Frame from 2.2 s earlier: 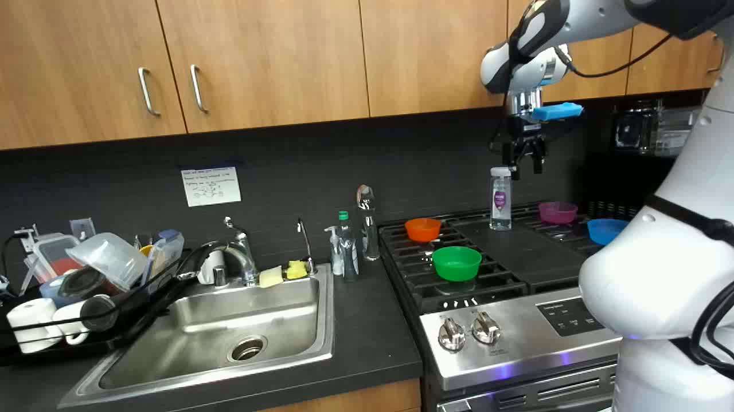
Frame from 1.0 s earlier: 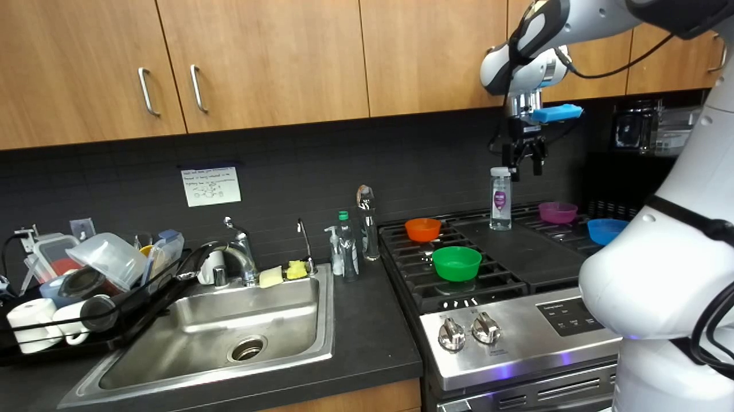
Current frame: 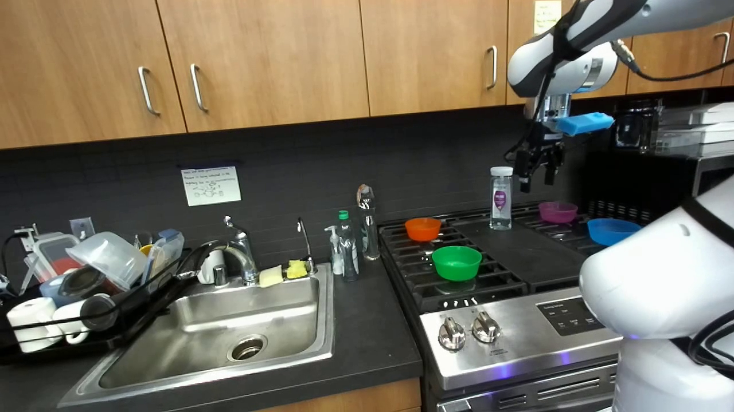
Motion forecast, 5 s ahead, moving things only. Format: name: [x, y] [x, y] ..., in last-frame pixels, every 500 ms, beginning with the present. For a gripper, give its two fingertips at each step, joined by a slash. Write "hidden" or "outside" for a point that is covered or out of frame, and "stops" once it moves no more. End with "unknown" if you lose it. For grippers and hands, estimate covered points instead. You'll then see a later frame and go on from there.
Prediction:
gripper: [548, 186]/[526, 193] [545, 167]/[521, 174] [537, 143]/[512, 150] [540, 113]/[511, 116] [540, 118]/[511, 122] [548, 106]/[518, 109] [554, 80]/[524, 77] [546, 71]/[519, 67] stops

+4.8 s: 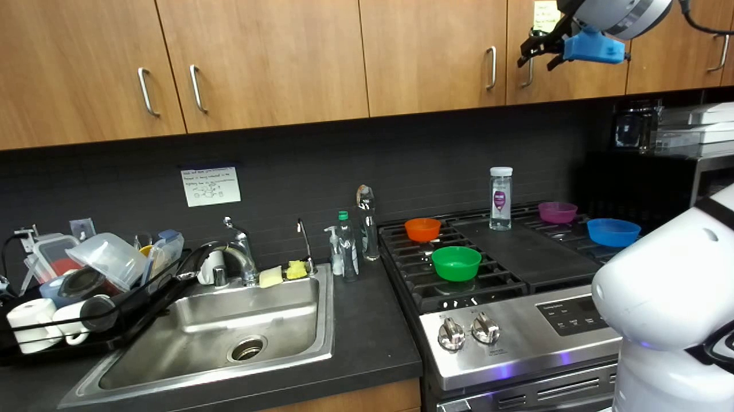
wooden cabinet door with yellow note: [569, 49] [569, 49] [569, 49] [569, 49] [570, 49] [571, 49] [574, 49] [579, 49] [585, 49] [590, 49] [598, 48]
gripper: [547, 68]/[520, 66] [539, 69]/[519, 67] [532, 71]/[527, 70] [531, 70]/[527, 70] [535, 70]/[530, 70] [539, 69]/[534, 68] [548, 67]/[543, 66] [558, 65]/[553, 64] [573, 62]/[568, 61] [585, 60]/[579, 59] [598, 57]/[592, 57]

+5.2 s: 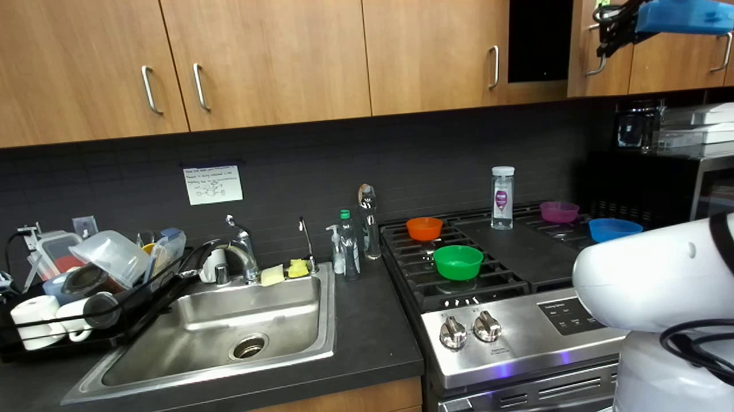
wooden cabinet door with yellow note: [601, 48] [611, 48] [620, 47] [629, 47] [630, 47] [626, 47] [622, 47] [627, 47] stops
gripper: [605, 56]/[599, 56] [624, 53]/[617, 53] [638, 51]/[631, 51] [659, 47]/[652, 48] [660, 47]/[652, 48] [649, 48]/[642, 48] [643, 49]/[636, 49] [654, 47]/[647, 47] [659, 46]/[651, 46] [668, 44]/[660, 44] [697, 39]/[665, 39]

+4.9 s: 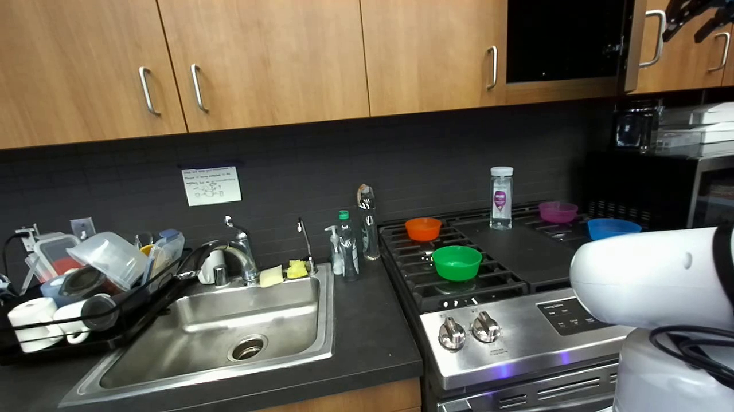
wooden cabinet door with yellow note: [631, 47] [620, 47] [616, 47] stops
gripper: [693, 41]/[665, 40] [717, 30]/[663, 29] [673, 25]/[624, 26] [629, 22]/[585, 25] [598, 12]/[557, 18] [582, 23]/[545, 36] [577, 26]/[543, 44] [567, 32]/[534, 52] [542, 35]/[512, 58] [517, 40]/[492, 65] [525, 39]/[498, 61]

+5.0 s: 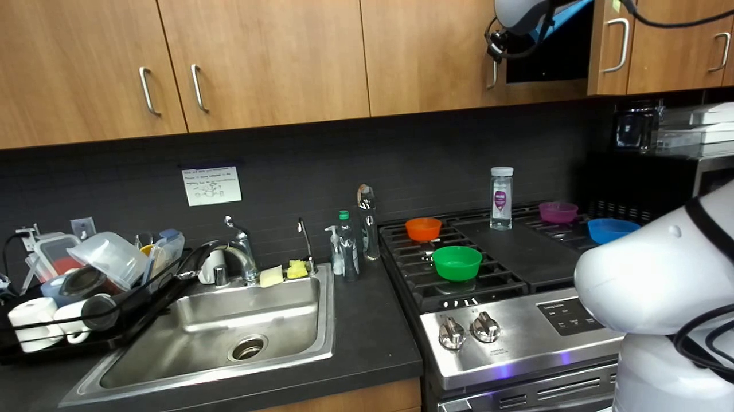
wooden cabinet door with yellow note: [611, 47] [622, 47] [637, 46] [652, 45] [665, 44] [675, 44] [685, 43] [689, 42] stops
gripper: [525, 39]/[498, 61] [547, 30]/[515, 51] [578, 26]/[542, 45] [603, 26]/[564, 45] [622, 27]/[581, 44] [641, 27]/[597, 43] [652, 30]/[607, 43] [678, 23]/[630, 36] [694, 26]/[644, 38] [699, 44]/[649, 54] [710, 59]/[660, 67]

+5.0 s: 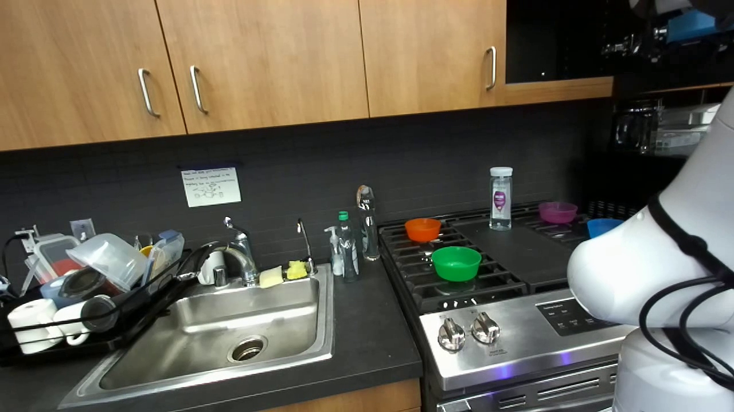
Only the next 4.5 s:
gripper: [710, 59]/[660, 67] [703, 64]/[654, 73] [674, 67]/[629, 75] [618, 74]/[579, 79] [567, 87]/[535, 84] [545, 94]/[521, 87] [539, 91]/[519, 82] [526, 81]/[510, 70] [510, 74]/[494, 63] [500, 67]/[483, 59]

